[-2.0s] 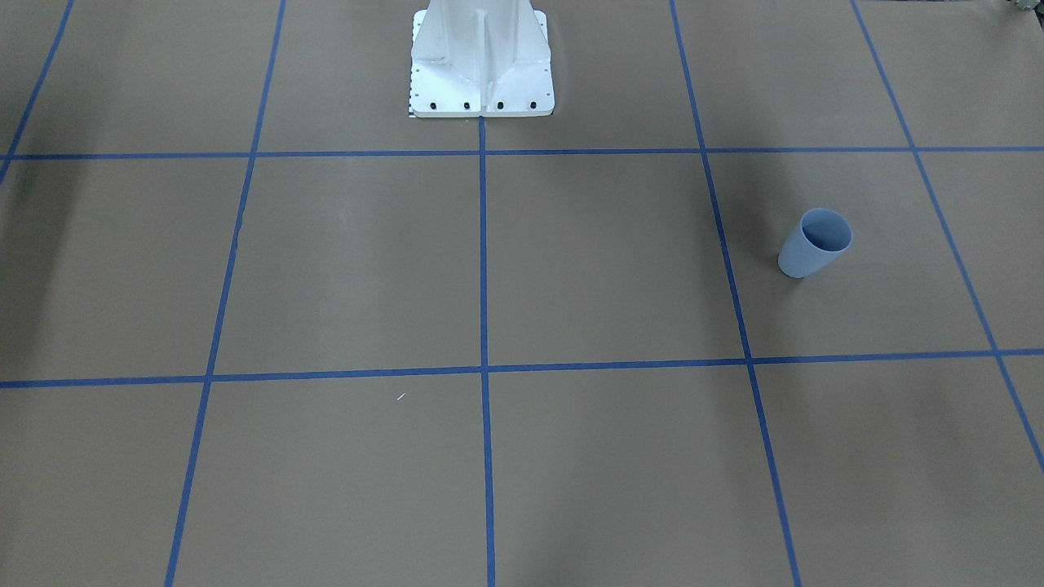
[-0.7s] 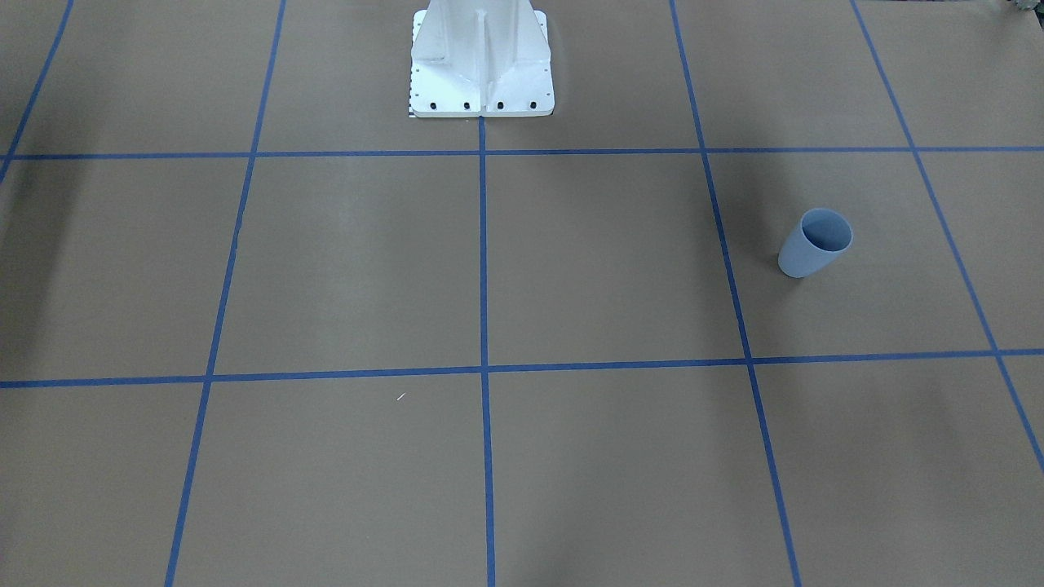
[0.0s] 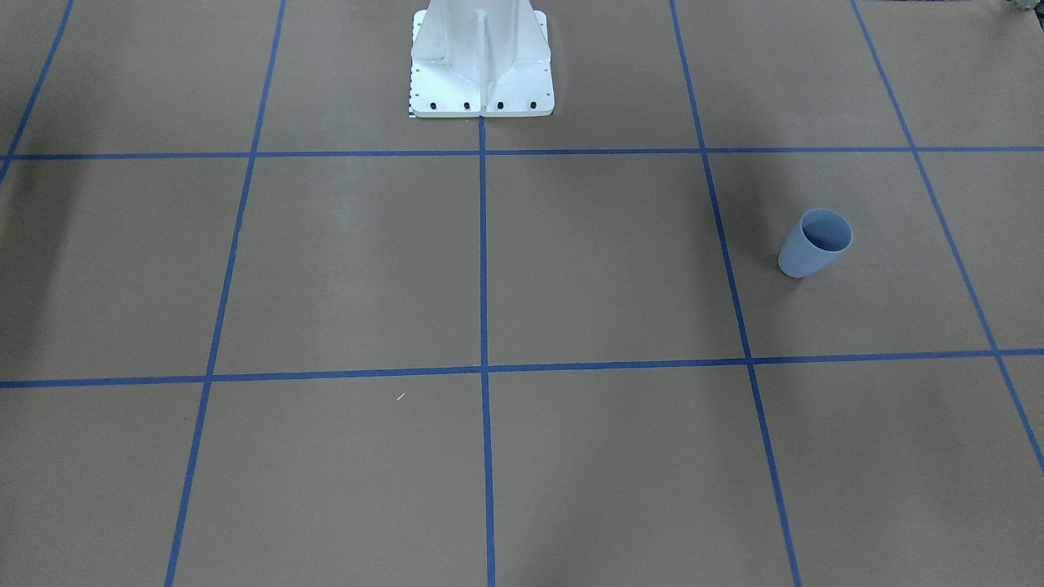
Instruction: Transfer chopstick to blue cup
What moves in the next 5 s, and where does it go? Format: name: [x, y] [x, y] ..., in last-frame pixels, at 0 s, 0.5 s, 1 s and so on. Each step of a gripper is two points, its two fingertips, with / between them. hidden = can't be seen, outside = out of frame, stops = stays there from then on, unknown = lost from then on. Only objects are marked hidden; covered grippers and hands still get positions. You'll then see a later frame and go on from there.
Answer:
blue cup: [814, 243] [814, 243] [814, 243] [814, 243] [814, 243] [814, 243] [814, 243] [812, 244] [712, 254] [563, 267] [501, 315]
robot's left gripper: outside outside [1001, 257]/[940, 253] [938, 242]/[884, 239] [887, 238]/[838, 235] [872, 240]/[823, 238] [850, 243]/[823, 242] [835, 239]/[833, 239] [775, 257]/[772, 257] [596, 255]/[593, 256] [521, 303]/[518, 304]

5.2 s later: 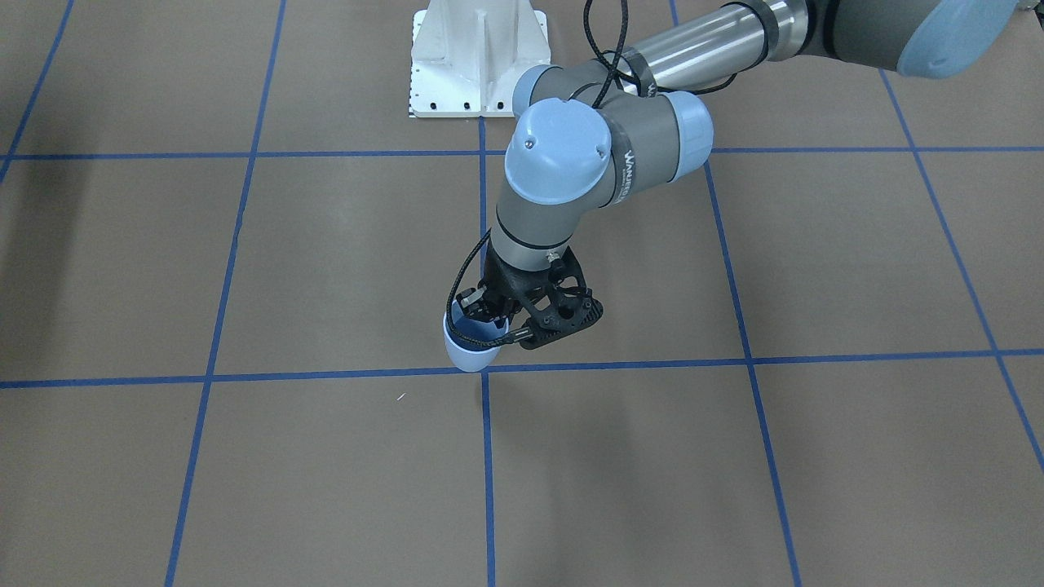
robot's left gripper: [503, 319]/[500, 320] [508, 330]/[505, 331] [512, 325]/[509, 326] [560, 294]/[509, 305] [637, 257]/[574, 268] [663, 250]/[601, 260] [669, 252]/[606, 263] [672, 254]/[609, 265] [674, 255]/[612, 267] [677, 258]/[615, 270] [680, 261]/[619, 275]

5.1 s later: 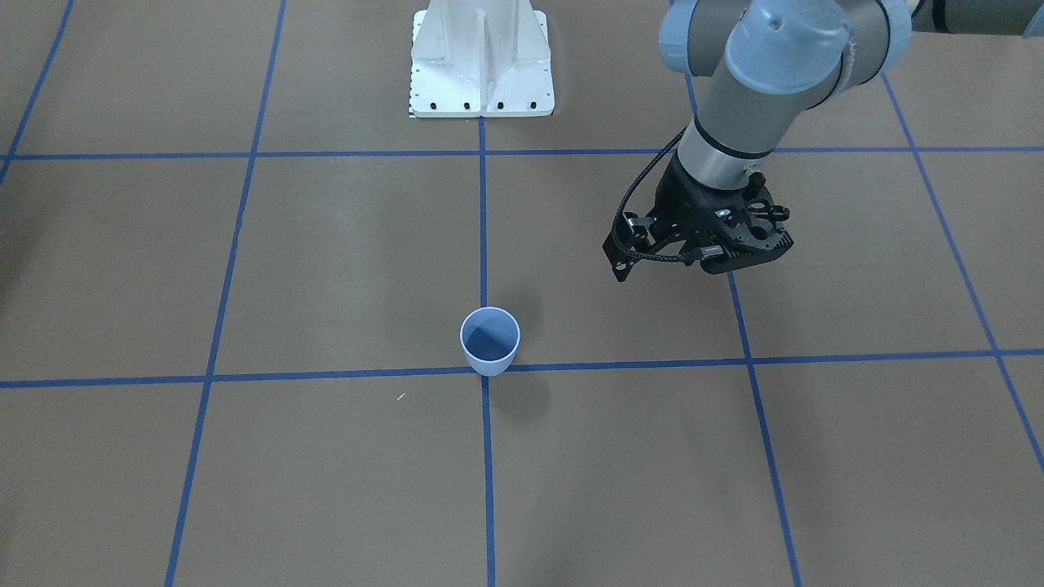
robot's left gripper: [681, 261]/[620, 275] [682, 260]/[621, 273] [681, 257]/[620, 270] [681, 257]/[620, 270] [681, 257]/[620, 270] [682, 258]/[620, 271] [682, 258]/[620, 271] [682, 259]/[621, 272] [686, 261]/[624, 274] [754, 283]/[687, 293] [902, 314]/[826, 313]

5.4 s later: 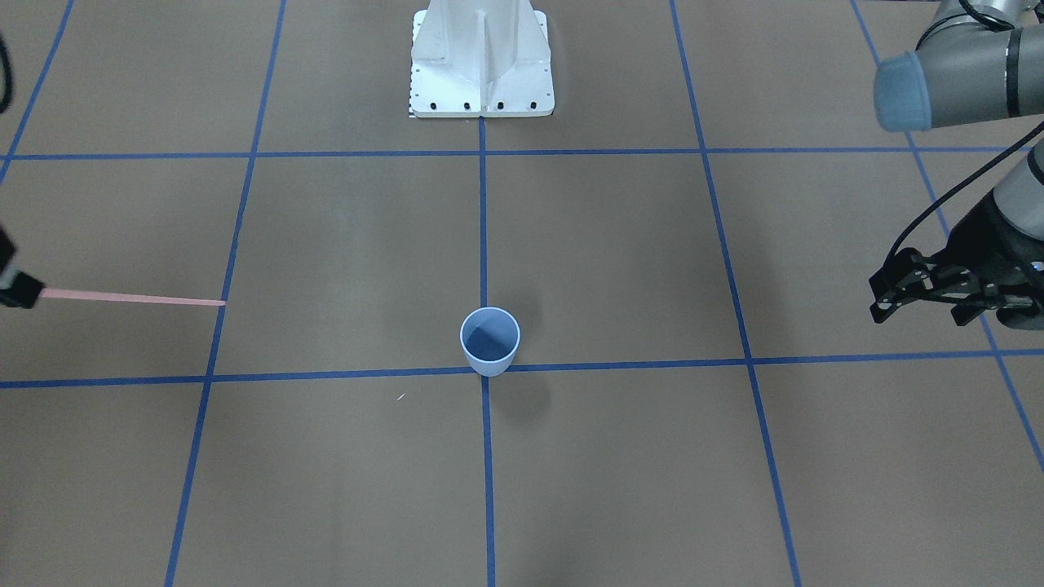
pink chopstick: [127, 297] [288, 300] [389, 315] [471, 328] [471, 340] [470, 351] stops
robot's left gripper: [951, 320]/[875, 316] [961, 324]/[887, 322] [963, 330]/[890, 328] [964, 331]/[890, 330] [965, 333]/[892, 332] [976, 334]/[902, 334] outside/[972, 315] outside/[1006, 293] outside outside outside
robot's right gripper: [39, 293]/[30, 292] [307, 284]/[299, 283] [428, 300]/[420, 299] [446, 321]/[438, 320] [474, 322]/[438, 320] [434, 303]/[352, 296] [62, 274]/outside outside outside outside outside

